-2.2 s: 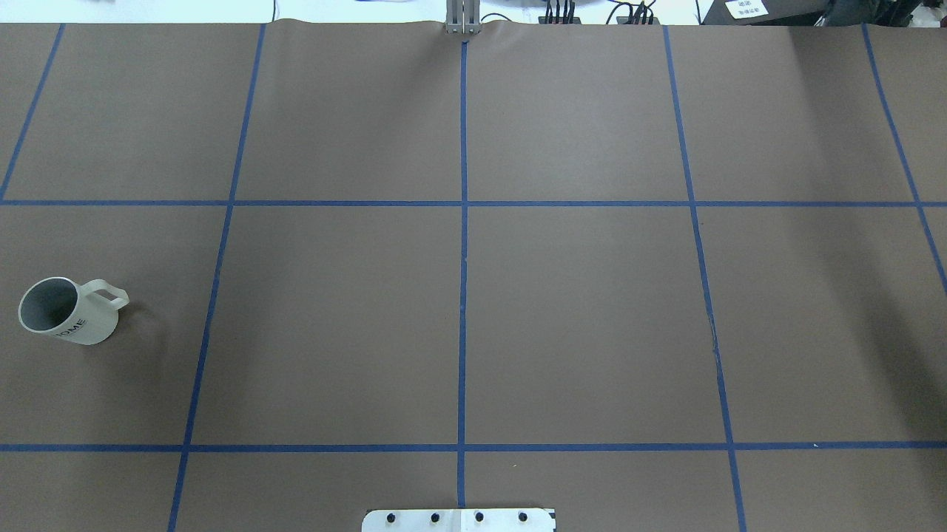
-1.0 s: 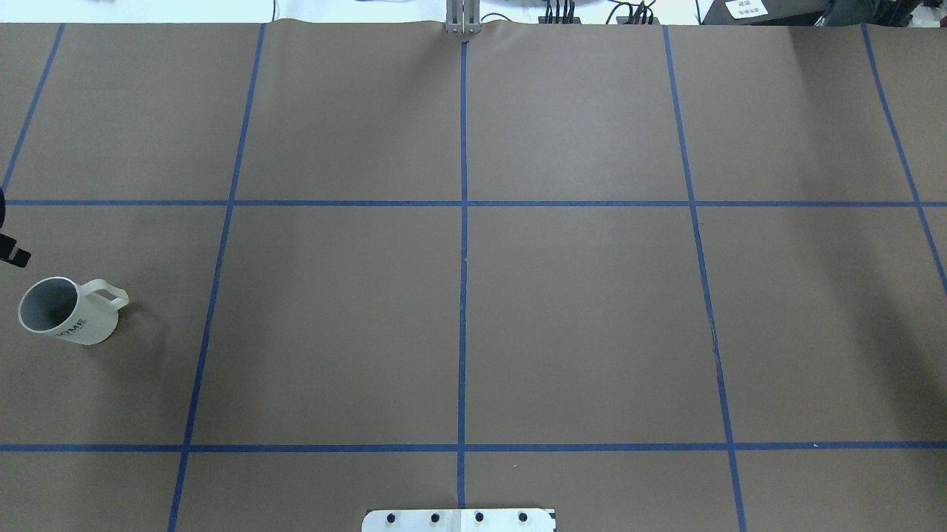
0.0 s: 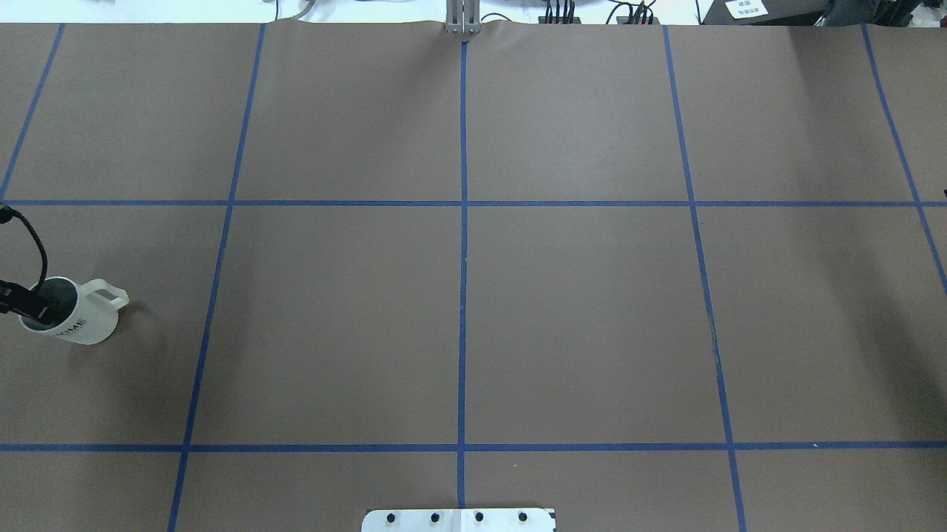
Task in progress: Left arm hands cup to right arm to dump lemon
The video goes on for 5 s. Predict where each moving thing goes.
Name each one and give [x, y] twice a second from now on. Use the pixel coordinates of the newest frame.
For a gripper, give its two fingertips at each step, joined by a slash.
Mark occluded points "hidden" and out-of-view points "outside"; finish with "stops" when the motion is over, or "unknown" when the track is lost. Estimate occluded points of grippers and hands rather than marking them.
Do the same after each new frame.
white mug: [73, 310] [88, 308] [154, 261] [269, 209] [399, 178] [449, 162] [491, 151] [498, 158] [505, 165] [512, 173] [519, 181]
yellow-green lemon: hidden hidden hidden hidden [399, 185] [450, 165] [493, 151] [501, 157] [508, 164] [515, 173] [521, 183]
left gripper: [52, 310]/[34, 322] [59, 306]/[51, 314] [123, 262]/[116, 269] [240, 215]/[232, 223] [373, 185]/[364, 194] [427, 168]/[419, 178] [472, 155]/[465, 166] [481, 164]/[474, 174] [490, 172]/[483, 182] [497, 181]/[490, 192] [504, 191]/[496, 202]
right gripper: outside outside [903, 197]/[900, 188] [853, 193]/[845, 184] [757, 190]/[741, 179] [658, 216]/[645, 195] [571, 236]/[567, 208] [535, 236]/[560, 209] [498, 236]/[554, 210] [489, 233]/[555, 207] [492, 228]/[558, 203]

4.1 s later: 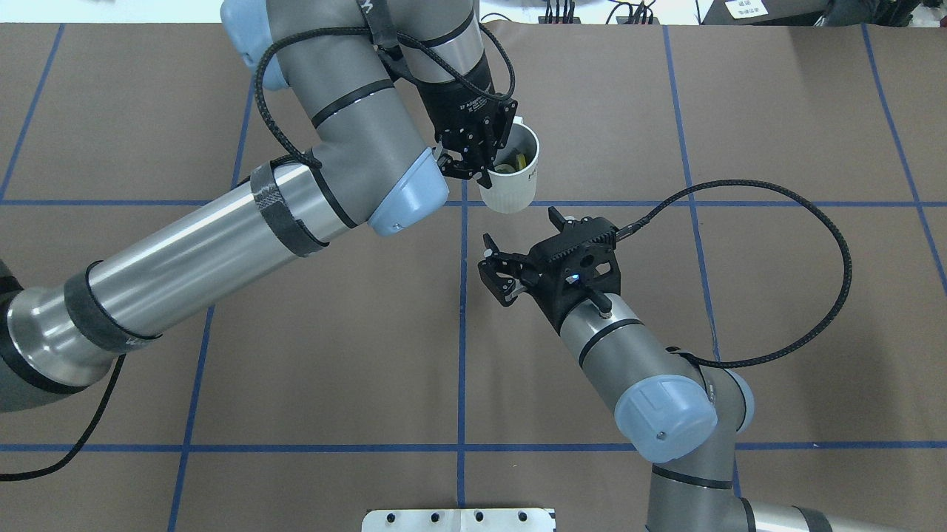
white mug: [507, 167] [514, 175] [521, 183] [529, 191] [536, 197] [541, 203] [544, 200] [548, 194] [552, 188] [653, 162] [791, 159]
yellow-green lemon: [511, 166] [517, 176] [523, 186] [530, 195] [538, 203] [541, 210] [545, 208] [550, 203] [555, 198] [639, 168] hidden
left gripper: [493, 174]/[485, 185] [499, 184]/[492, 195] [506, 194]/[498, 205] [512, 204]/[504, 215] [517, 213]/[510, 225] [521, 219]/[513, 231] [518, 187]/[497, 211] [512, 143]/[474, 182] [506, 98]/[452, 154] [461, 104]/[406, 155] [447, 104]/[393, 154]
right gripper: [487, 236]/[552, 210] [490, 232]/[556, 206] [493, 227]/[559, 202] [496, 223]/[563, 199] [500, 222]/[566, 199] [506, 218]/[568, 199] [511, 215]/[572, 197] [515, 212]/[577, 193] [519, 208]/[581, 189] [620, 181]/[676, 165] [750, 170]/[799, 159]

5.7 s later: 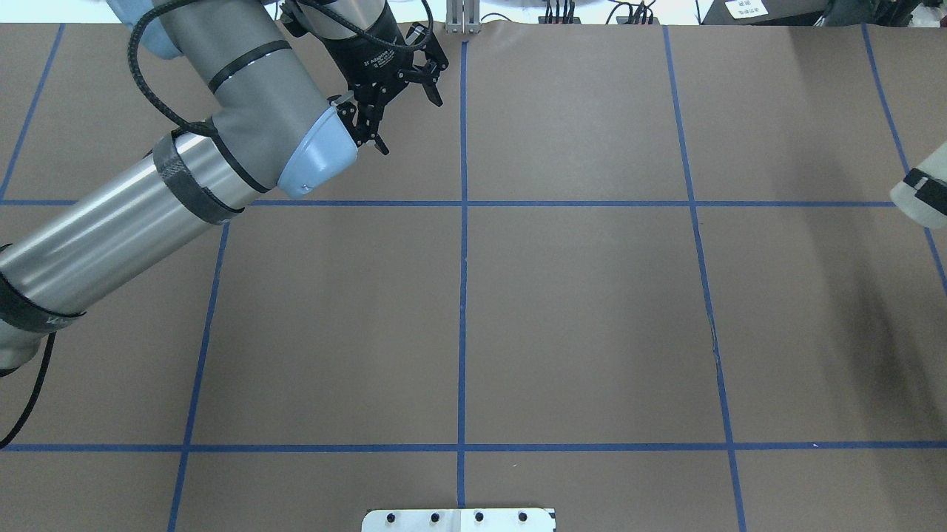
left gripper: [440, 105]/[386, 154] [442, 102]/[388, 152] [440, 98]/[386, 148] [438, 93]/[385, 144] [437, 88]/[384, 138] [436, 82]/[383, 133] [436, 69]/[382, 121] [439, 60]/[385, 113] [443, 52]/[388, 105] [446, 44]/[391, 99] [447, 41]/[392, 96]

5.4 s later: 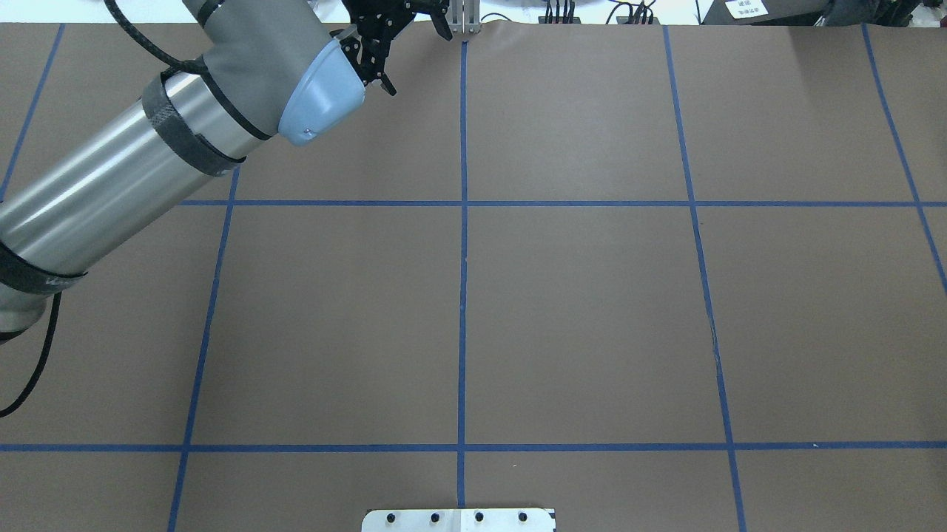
white mug: hidden hidden [926, 73] [839, 65] [753, 62] [676, 92] [598, 123] [542, 150] [529, 168] stops
left gripper: [448, 38]/[394, 95] [447, 36]/[392, 91] [444, 33]/[389, 87] [448, 33]/[393, 87] [454, 34]/[399, 87] [472, 42]/[419, 88] [491, 50]/[439, 88] [509, 79]/[462, 114] [523, 132]/[485, 170] [527, 152]/[492, 188] [528, 162]/[494, 197]
right gripper: outside outside outside outside [722, 54]/[760, 53] [644, 90]/[691, 88] [566, 126]/[621, 123] [510, 159]/[571, 155] [497, 178]/[559, 177] [501, 181]/[562, 179] [503, 183]/[563, 182]

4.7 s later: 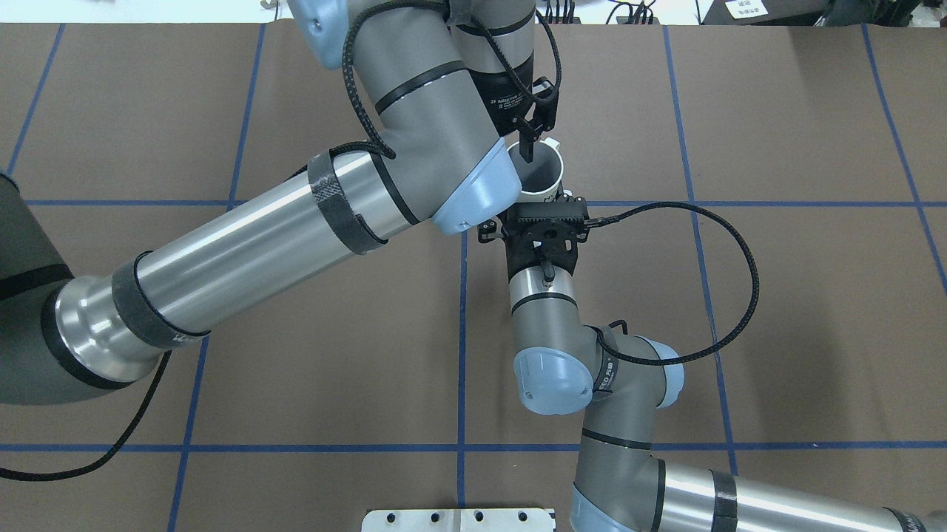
white mug: [534, 171] [533, 175] [533, 177] [533, 177] [533, 175] [534, 174] [535, 174] [538, 173] [541, 157] [497, 150] [394, 170]
left gripper: [528, 160]/[494, 195] [528, 164]/[494, 199] [527, 177]/[500, 207] [525, 186]/[507, 206] [523, 188]/[510, 202] [522, 189]/[512, 199] [522, 188]/[513, 198] [524, 184]/[515, 195] [524, 162]/[515, 172] [473, 151]/[464, 161] [360, 171]/[351, 180]
right gripper: [503, 182]/[564, 180] [503, 184]/[562, 183] [503, 186]/[562, 184] [503, 186]/[562, 185] [501, 184]/[563, 184] [500, 183]/[564, 183] [500, 183]/[566, 183] [501, 186]/[569, 186] [502, 193]/[570, 191] [510, 185]/[574, 182] [533, 157]/[590, 154]

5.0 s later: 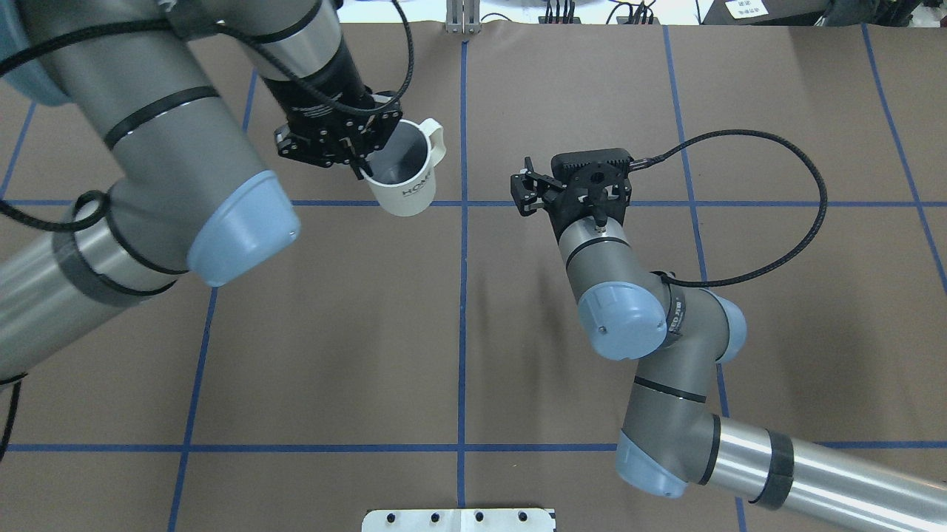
white mug: [402, 168] [234, 198] [123, 218] [75, 246] [80, 260] [81, 270] stops
left gripper: [368, 170]/[360, 179] [197, 191]/[188, 200] [82, 208]/[73, 216] [37, 237]/[28, 244] [42, 249]/[33, 258] [52, 250]/[24, 256] outside outside outside outside outside
right gripper: [528, 158]/[586, 155] [627, 138]/[668, 132] [790, 140]/[797, 130] [913, 153]/[910, 143] [933, 169]/[931, 159] [935, 171]/[934, 161] outside outside outside outside outside

